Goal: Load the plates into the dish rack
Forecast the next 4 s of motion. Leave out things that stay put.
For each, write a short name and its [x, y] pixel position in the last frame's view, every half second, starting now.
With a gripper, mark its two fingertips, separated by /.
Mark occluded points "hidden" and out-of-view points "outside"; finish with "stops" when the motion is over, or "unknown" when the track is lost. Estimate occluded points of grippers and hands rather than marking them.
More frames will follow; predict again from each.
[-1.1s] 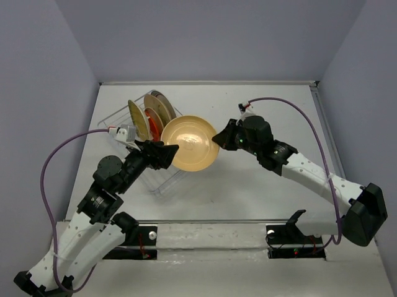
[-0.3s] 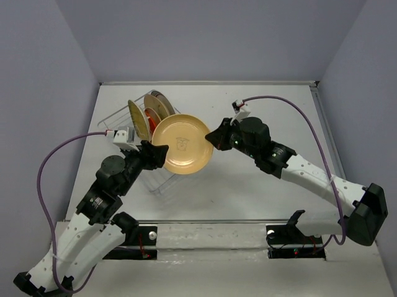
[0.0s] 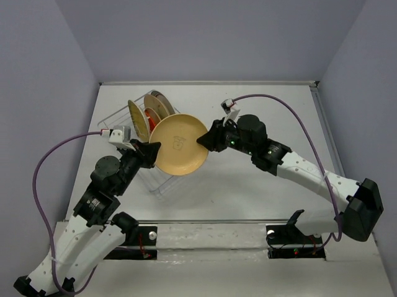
yellow plate with printed motif: [179, 144] [175, 150] [139, 122] [125, 119] [129, 119] [126, 132] stops
left gripper: [161, 143]/[158, 147] [156, 146]/[151, 149] [116, 136]/[92, 142] [114, 142]/[91, 148] [115, 141]/[93, 146] [117, 140]/[95, 145] [123, 138]/[101, 143] [156, 135]/[134, 135] [177, 139]/[157, 132]
right gripper: [197, 140]/[200, 144] [184, 150]/[188, 152] [149, 126]/[152, 128] [128, 123]/[131, 122] [130, 128]/[133, 127] [128, 140]/[135, 137] [134, 147]/[161, 132] [209, 170]/[208, 149] [250, 181]/[247, 159]

